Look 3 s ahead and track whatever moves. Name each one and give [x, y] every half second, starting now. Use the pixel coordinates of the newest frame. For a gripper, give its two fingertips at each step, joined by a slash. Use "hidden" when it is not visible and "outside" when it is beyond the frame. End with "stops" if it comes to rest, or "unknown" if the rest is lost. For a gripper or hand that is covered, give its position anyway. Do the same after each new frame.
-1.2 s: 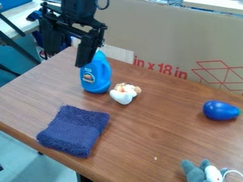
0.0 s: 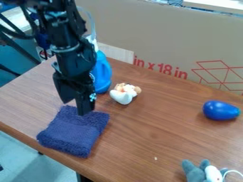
dark blue folded towel: [74, 131] [74, 131] [74, 131] [73, 124] [64, 111] [39, 105] [32, 104]
black robot gripper: [68, 102]/[84, 114] [64, 117]/[84, 126] [63, 132]/[84, 141] [64, 125]/[83, 134] [54, 109]/[72, 119] [28, 103]/[47, 114] [19, 103]/[39, 113]

